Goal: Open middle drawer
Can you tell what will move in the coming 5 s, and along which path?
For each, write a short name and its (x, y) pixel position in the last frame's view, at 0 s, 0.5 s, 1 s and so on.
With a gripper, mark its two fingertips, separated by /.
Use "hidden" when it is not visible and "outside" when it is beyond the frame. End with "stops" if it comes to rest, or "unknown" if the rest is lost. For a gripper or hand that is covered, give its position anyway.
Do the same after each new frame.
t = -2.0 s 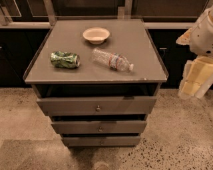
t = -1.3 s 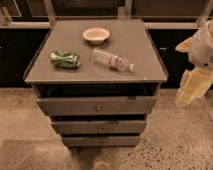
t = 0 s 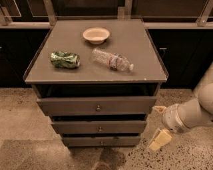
robot gripper: (153, 108)/(151, 149) (154, 115)/(148, 154) (150, 124)/(141, 160) (147, 124)/(137, 158) (145, 124)/(134, 156) (143, 124)/(131, 155) (142, 125)/(130, 155) (137, 125)/(124, 154) (135, 125)/(122, 153) (134, 124)/(122, 153) (131, 121)/(121, 152)

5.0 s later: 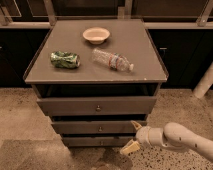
robot gripper: (131, 121)/(121, 152) (130, 121)/(120, 152) (128, 118)/(117, 148) (126, 115)/(115, 142) (126, 114)/(114, 140) (126, 114)/(114, 137) (123, 115)/(114, 130) (121, 117)/(115, 127) (120, 118)/(116, 126) stops

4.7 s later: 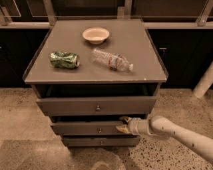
gray drawer with metal knob: (99, 116) (98, 117) (98, 118) (98, 119) (98, 120) (98, 122) (98, 124) (98, 125) (98, 126) (98, 128) (98, 129)
robot gripper: (120, 118)/(116, 126) (120, 119)/(116, 128) (120, 120)/(116, 129) (120, 121)/(117, 130) (120, 122)/(117, 131) (120, 124)/(117, 133) (120, 127)/(117, 136) (120, 128)/(117, 137) (121, 129)/(117, 138) (121, 131)/(117, 140) (121, 133)/(117, 142)

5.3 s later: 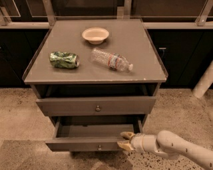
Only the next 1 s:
gray drawer with metal knob: (98, 130) (97, 135) (97, 138)
robot gripper: (120, 134)/(117, 143) (123, 138)/(117, 152) (131, 137)/(118, 166)

